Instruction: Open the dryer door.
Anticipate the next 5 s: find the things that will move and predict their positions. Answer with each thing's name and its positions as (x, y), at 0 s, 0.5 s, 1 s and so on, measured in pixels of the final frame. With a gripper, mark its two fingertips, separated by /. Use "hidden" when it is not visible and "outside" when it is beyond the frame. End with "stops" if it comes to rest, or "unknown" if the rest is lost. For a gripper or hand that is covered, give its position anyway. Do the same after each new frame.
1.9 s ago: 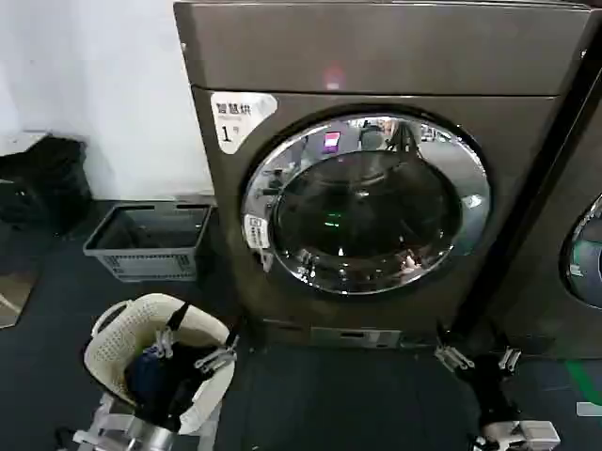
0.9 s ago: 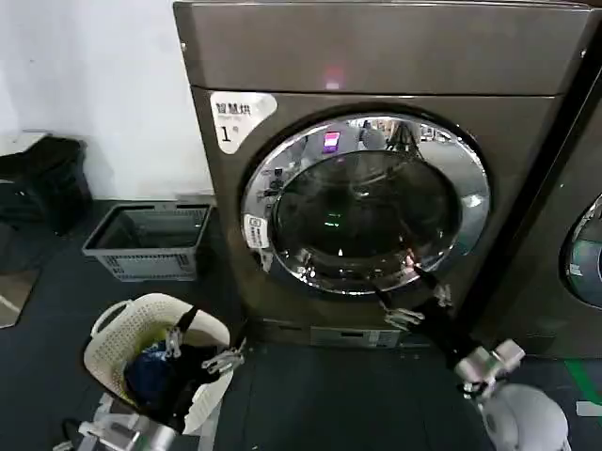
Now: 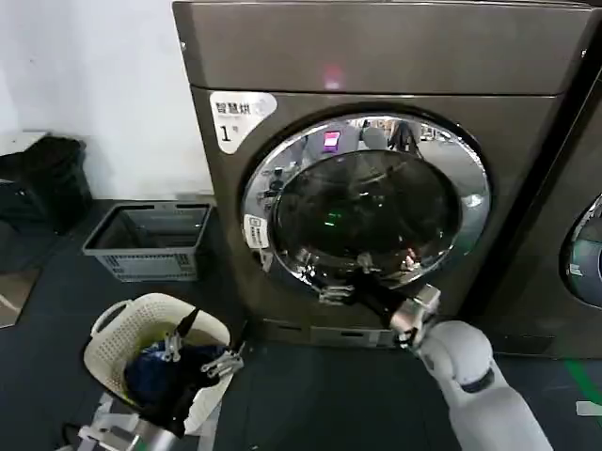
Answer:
round chrome-rimmed dryer door: (366, 205) (366, 205) (366, 205) (366, 205) (366, 205) (365, 211) (364, 218) (365, 228) (369, 242) (374, 251) (378, 259)
robot's left gripper: (213, 304)/(252, 316) (214, 304)/(252, 318) (211, 302)/(250, 316) (211, 302)/(250, 316) (211, 302)/(250, 315) (210, 300)/(249, 314) (203, 296)/(243, 309) (202, 292)/(241, 305) (200, 286)/(238, 299) (195, 269)/(232, 283) (203, 243)/(235, 257)
robot's right gripper: (306, 258)/(332, 238) (288, 251)/(313, 231) (266, 246)/(291, 226) (253, 247)/(278, 226) (243, 253)/(265, 231) (241, 270)/(261, 243) (246, 293)/(264, 263) (252, 321)/(270, 284) (271, 362)/(280, 317) (282, 387)/(287, 336) (291, 406)/(294, 351)

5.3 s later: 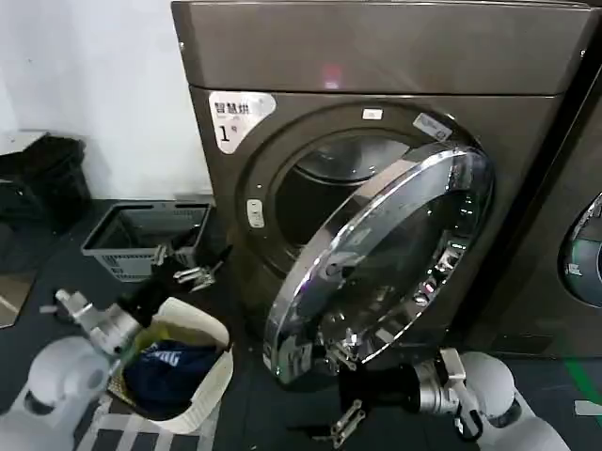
round chrome-rimmed dryer door: (380, 264) (382, 269) (385, 272) (385, 272) (386, 273) (397, 284) (409, 295) (438, 308) (471, 322) (514, 327) (553, 323)
robot's left gripper: (206, 227)/(234, 241) (241, 228)/(265, 247) (276, 242)/(297, 267) (304, 251)/(324, 279) (324, 259)/(343, 289) (340, 265)/(358, 297) (354, 275)/(372, 309) (377, 287)/(395, 326) (404, 299)/(422, 340) (439, 308)/(458, 353) (488, 327)/(511, 373)
robot's right gripper: (297, 415)/(298, 357) (306, 429)/(305, 368) (322, 428)/(322, 368) (342, 404)/(345, 352) (383, 373)/(391, 330) (442, 347)/(457, 312) (549, 313)/(577, 291) outside outside outside outside

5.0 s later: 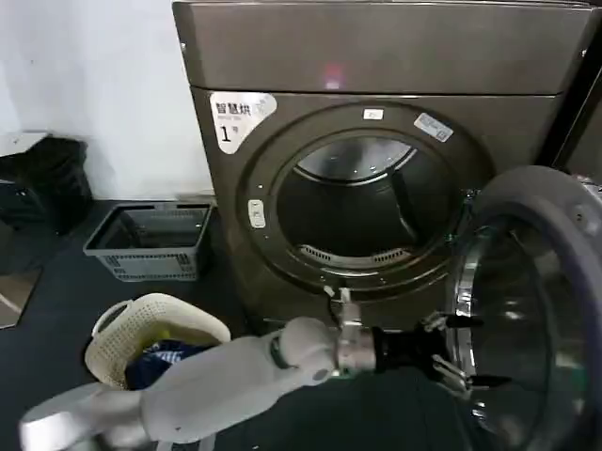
round chrome-rimmed dryer door: (553, 323) (578, 317) (589, 311) (593, 307) (596, 303) stops
robot's left gripper: (488, 327)/(511, 373) (542, 345)/(569, 395) (587, 358)/outside (600, 360)/outside (577, 353)/outside (566, 338)/(598, 384) outside outside (549, 349)/(575, 407) (456, 322)/(472, 378) (361, 297)/(368, 345)

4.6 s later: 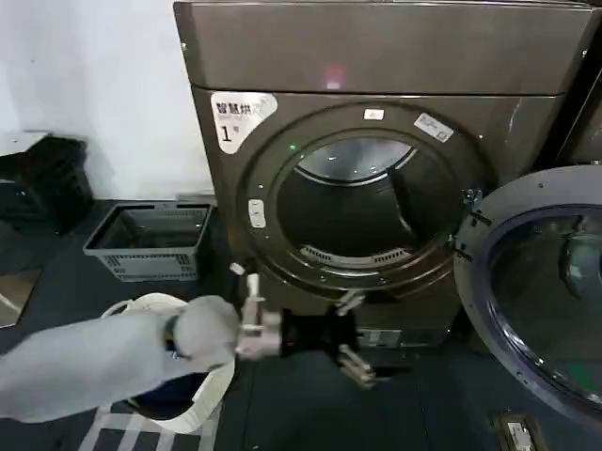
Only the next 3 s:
robot's left gripper: (437, 314)/(452, 370) (343, 296)/(349, 343) (250, 304)/(252, 344) (203, 304)/(199, 341) (155, 312)/(148, 348) (133, 309)/(126, 344) (130, 306)/(123, 342)

